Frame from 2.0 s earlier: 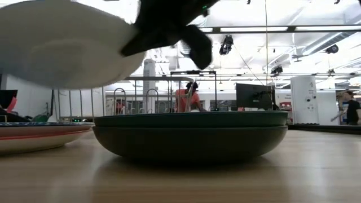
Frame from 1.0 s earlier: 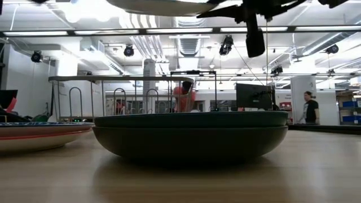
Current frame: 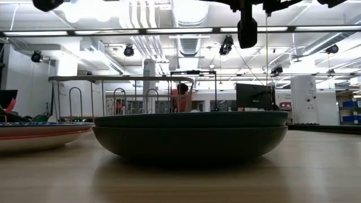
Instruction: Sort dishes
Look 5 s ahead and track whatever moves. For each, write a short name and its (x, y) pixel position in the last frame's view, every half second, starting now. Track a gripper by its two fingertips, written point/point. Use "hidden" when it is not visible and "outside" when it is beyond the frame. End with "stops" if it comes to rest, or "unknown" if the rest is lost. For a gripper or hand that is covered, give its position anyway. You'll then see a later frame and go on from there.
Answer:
light blue plate: hidden hidden (157, 0) (140, 0) (123, 0) (117, 2) (113, 4) (130, 9) (141, 8) (143, 13) (137, 28)
robot's left gripper: outside outside outside outside outside outside outside outside outside outside (129, 8)/(127, 10)
robot's right gripper: outside outside (180, 13)/(178, 2) (181, 36)/(180, 14) (202, 49)/(205, 34) (215, 39)/(221, 34) (217, 42)/(222, 38) (217, 47)/(222, 42) (216, 49)/(220, 45) stops

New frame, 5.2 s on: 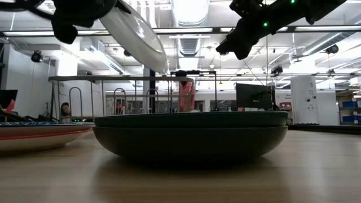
light blue plate: (133, 35) (140, 23) (143, 8) (115, 31) (107, 46) (112, 58) (119, 62) (126, 64) (128, 71) (129, 79) (127, 86)
robot's left gripper: (128, 15)/(127, 17) (131, 8)/(130, 10) outside (105, 24)/(106, 24) (100, 39)/(101, 39) (106, 47)/(107, 47) (114, 51)/(115, 51) (117, 52)/(118, 53) (122, 63)/(123, 63) (122, 65)/(123, 66) (120, 75)/(122, 75)
robot's right gripper: (216, 50)/(219, 46) (216, 53)/(219, 49) (216, 56)/(219, 52) (215, 56)/(219, 53) (216, 59)/(219, 56) (216, 60)/(219, 57) (216, 60)/(220, 57) (218, 62)/(221, 59) stops

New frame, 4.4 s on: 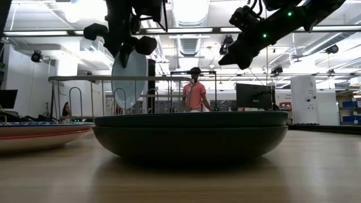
light blue plate: (129, 78) (127, 85) (125, 90) (126, 91) (126, 91) (129, 92) (132, 94) (137, 99) (140, 102) stops
robot's left gripper: (122, 65)/(124, 66) (120, 73)/(122, 73) (118, 80)/(120, 81) (119, 81)/(122, 81) (119, 80)/(123, 81) (117, 80)/(126, 81) (119, 76)/(132, 78) (122, 68)/(135, 70) (124, 68)/(137, 70) (154, 74)/(166, 74) (149, 80)/(160, 83)

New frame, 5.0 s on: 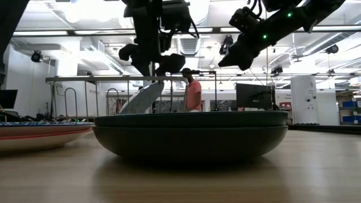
light blue plate: (140, 102) (141, 97) (142, 92) (141, 90) (137, 91) (136, 91) (135, 90) (133, 92) (133, 94) stops
metal wire dish rack: (117, 102) (123, 101) (128, 100) (130, 100) (127, 100) (125, 100) (121, 100) stops
robot's left gripper: (149, 80)/(160, 83) (154, 81)/(157, 82) (154, 63)/(154, 63) (146, 63)/(146, 63) (142, 64)/(142, 65) (141, 64)/(141, 64) (140, 61)/(140, 61) (138, 63)/(139, 63) (134, 67)/(137, 69) (130, 68)/(141, 72) (130, 68)/(144, 73)
robot's right gripper: (218, 66)/(222, 61) (219, 66)/(222, 62) (219, 67)/(223, 62) (219, 67)/(223, 62) (207, 57)/(208, 57) (182, 60)/(182, 60) (179, 83)/(179, 83) (184, 85)/(184, 85) stops

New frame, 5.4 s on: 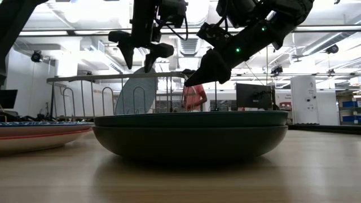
light blue plate: (136, 95) (137, 97) (139, 98) (138, 96) (147, 88) (159, 77) (146, 71) (130, 80) (115, 92) (114, 96) (115, 96)
metal wire dish rack: (119, 100) (119, 100) (119, 100) (119, 100) (126, 99) (131, 99) stops
robot's left gripper: (130, 69)/(145, 74) (130, 71)/(145, 76) (131, 72)/(145, 77) (132, 84)/(139, 87) (133, 73)/(133, 73) (146, 58)/(146, 58) (135, 51)/(135, 51) (109, 60)/(109, 60) (104, 73)/(104, 73) (101, 71)/(108, 73) (98, 60)/(107, 63)

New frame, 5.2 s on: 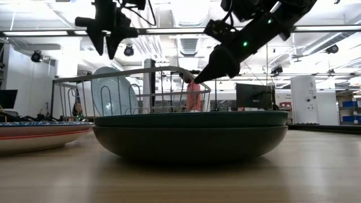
blue patterned plate: (23, 130) (23, 130) (23, 130) (23, 130) (23, 130) (23, 130) (23, 130) (23, 130) (26, 129) (36, 127) (45, 125)
robot's left gripper: (102, 56)/(111, 58) (117, 29)/(122, 33) (111, 21)/(116, 24) (113, 12)/(116, 11) (89, 10)/(87, 6) (22, 56)/(14, 51) outside outside outside outside outside
robot's right gripper: (195, 82)/(195, 82) (193, 40)/(193, 40) (169, 71)/(169, 71) (188, 83)/(188, 83) (204, 95)/(204, 95) (207, 81)/(207, 81) (171, 24)/(171, 24) (139, 40)/(140, 41) (106, 83)/(115, 89) (103, 103)/(119, 111) (104, 105)/(123, 116)

